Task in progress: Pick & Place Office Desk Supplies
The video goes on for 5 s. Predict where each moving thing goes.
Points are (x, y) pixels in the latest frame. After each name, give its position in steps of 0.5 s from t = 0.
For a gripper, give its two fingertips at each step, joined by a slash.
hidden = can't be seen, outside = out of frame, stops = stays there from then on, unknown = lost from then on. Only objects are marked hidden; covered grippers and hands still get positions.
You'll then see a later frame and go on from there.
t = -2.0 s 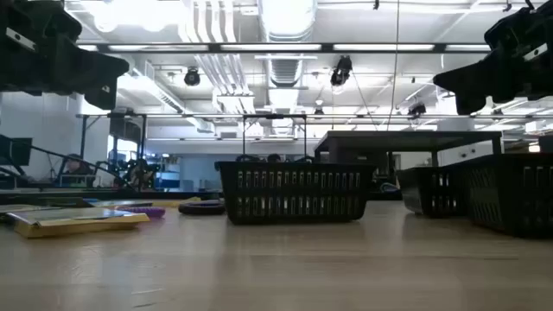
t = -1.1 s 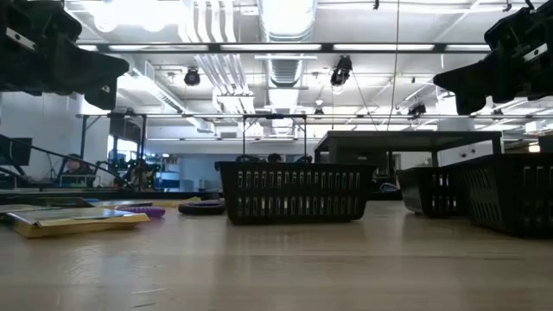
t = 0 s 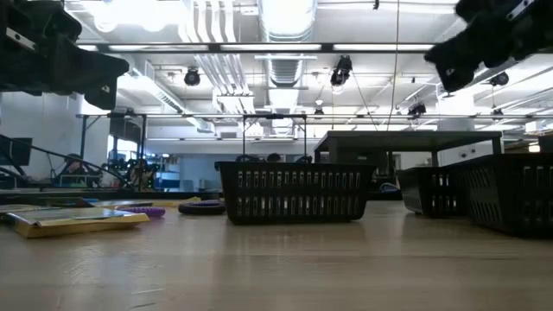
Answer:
black slotted plastic basket: (449, 191) (449, 191) (449, 191) (416, 176) (368, 95) (384, 94) (415, 117) stops
robot's right gripper: (427, 63)/(427, 63) (446, 150)/(437, 151) (453, 185)/(445, 186) (442, 172)/(442, 172) (361, 80)/(361, 80) (427, 101)/(427, 101) (427, 112)/(427, 113) (429, 121)/(429, 121) (428, 123)/(434, 123) (421, 97)/(430, 97) (361, 99)/(365, 101)

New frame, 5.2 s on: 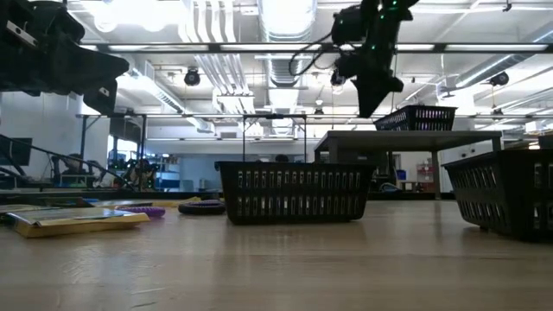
black slotted plastic basket: (416, 119) (418, 119) (424, 119) (429, 119) (429, 119) (429, 119) (429, 119) (429, 119) hidden (429, 119) (429, 119)
black slotted plastic basket: (517, 194) (517, 194) (517, 194) (517, 194) (517, 194) (517, 194) (517, 194) (517, 194) (488, 123) (402, 67) (367, 90)
robot's left gripper: (127, 68)/(125, 65) (127, 68)/(125, 66) (127, 68)/(125, 66) (127, 68)/(125, 66) (127, 67)/(125, 65) (129, 56)/(127, 54) (159, 68)/(157, 66) (207, 121)/(206, 119) (257, 126)/(257, 124) (258, 124)/(258, 122) (255, 129)/(256, 128)
robot's right gripper: (364, 118)/(366, 118) (382, 120)/(384, 120) (392, 121)/(394, 120) (375, 107)/(377, 107) (382, 87)/(382, 91) (533, 128)/(510, 143) (551, 163)/(528, 171) outside/(542, 184) (499, 144)/(498, 144) (398, 63)/(398, 63) (386, 95)/(386, 95)

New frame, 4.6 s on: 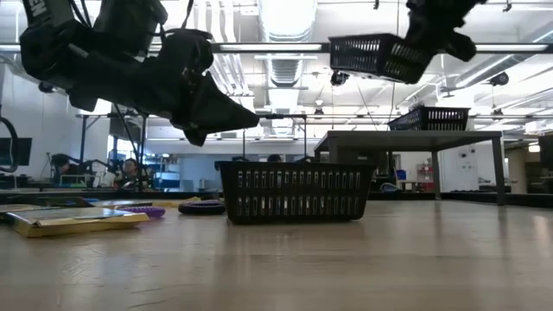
black slotted plastic basket: (382, 58) (364, 98) (368, 110) (372, 117) (374, 117) (374, 117) (375, 117) (376, 117) (377, 117) (382, 118) (384, 118)
robot's left gripper: (258, 124)/(258, 122) (255, 129)/(256, 128) (251, 128)/(251, 126) (250, 125)/(250, 124) (250, 125)/(250, 124) (250, 127)/(250, 125) (249, 130)/(249, 129) stops
robot's right gripper: (397, 64)/(397, 64) (380, 99)/(380, 99) (385, 114)/(385, 115) (387, 114)/(392, 115) (357, 80)/(364, 85) (331, 110)/(332, 110) (341, 118)/(341, 118) (344, 113)/(345, 113) (340, 116)/(341, 116) (348, 118)/(348, 118) (326, 97)/(326, 97)

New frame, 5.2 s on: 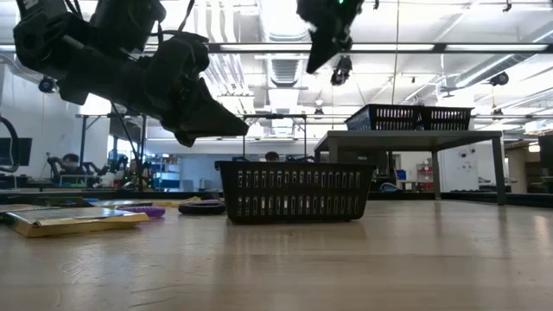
black slotted plastic basket: (296, 193) (296, 193) (296, 193) (296, 193) (276, 192) (268, 187) (264, 182) (260, 177) (260, 177) (257, 179) (293, 127)
black spiral coil keychain: (201, 208) (201, 208) (201, 208) (201, 208) (197, 208) (195, 208) (194, 208) (194, 208) (194, 208) (194, 208) (184, 210)
robot's left gripper: (247, 133)/(247, 132) (254, 125)/(254, 124) (262, 142)/(262, 140) (275, 179)/(273, 176) (256, 190)/(256, 190) (247, 165)/(248, 165) (232, 173)/(233, 173) (234, 171)/(235, 170) (236, 170)/(238, 169) (240, 150)/(247, 145) (238, 81)/(244, 68)
robot's right gripper: (309, 71)/(309, 71) (355, 95)/(355, 95) (386, 113)/(386, 113) (391, 123)/(390, 123) (392, 126)/(392, 126) (390, 120)/(389, 122) (327, 97)/(322, 107) (242, 164)/(250, 162) (245, 174)/(251, 169) (263, 175)/(263, 174) (322, 101)/(321, 101)

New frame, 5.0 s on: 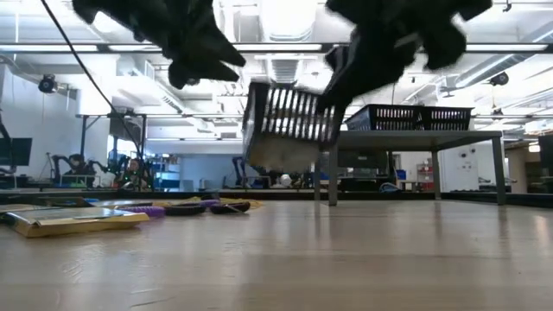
black slotted plastic basket: (293, 127) (311, 73) (325, 102) (334, 117) (337, 119) stops
robot's left gripper: (238, 81)/(244, 68) (237, 126)/(242, 116) (248, 164)/(257, 157) (248, 163)/(257, 157) (248, 163)/(257, 157) (248, 163)/(257, 157) (248, 163)/(257, 157) (248, 163)/(257, 156) (246, 119)/(251, 116) (282, 131)/(282, 131) (306, 128)/(306, 128)
robot's right gripper: (322, 101)/(321, 101) (330, 60)/(330, 60) (340, 94)/(340, 94) (347, 110)/(347, 110) (349, 111)/(349, 111) (355, 113)/(355, 113) (358, 114)/(355, 112) (363, 108)/(361, 105) (369, 73)/(368, 74) (403, 90)/(401, 92) (413, 89)/(411, 91)

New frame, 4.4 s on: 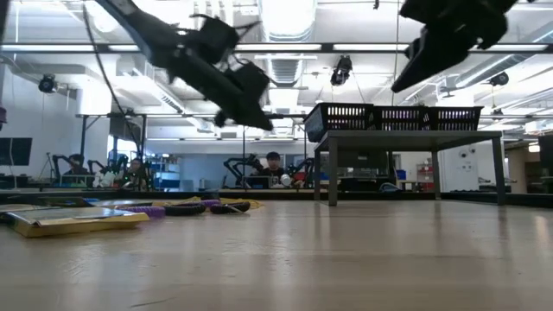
black spiral coil keychain: (230, 208) (230, 208) (230, 208) (230, 208) (230, 208) (230, 208) (230, 208) (230, 208) (237, 210) (328, 158) hidden
robot's left gripper: (274, 130)/(274, 130) (303, 128)/(304, 127) (307, 125)/(307, 125) (309, 119)/(309, 119) (301, 128)/(302, 127) (259, 120)/(259, 120) (193, 140)/(193, 140) (181, 148)/(181, 147) (180, 150)/(180, 150) stops
robot's right gripper: (398, 89)/(396, 91) (413, 90)/(411, 92) (413, 89)/(411, 91) (410, 86)/(408, 88) (409, 86)/(407, 88) (406, 100)/(403, 103) (344, 124)/(341, 126) (238, 189)/(237, 187) (237, 214)/(236, 213) (355, 135)/(354, 136) (364, 1)/(364, 2)

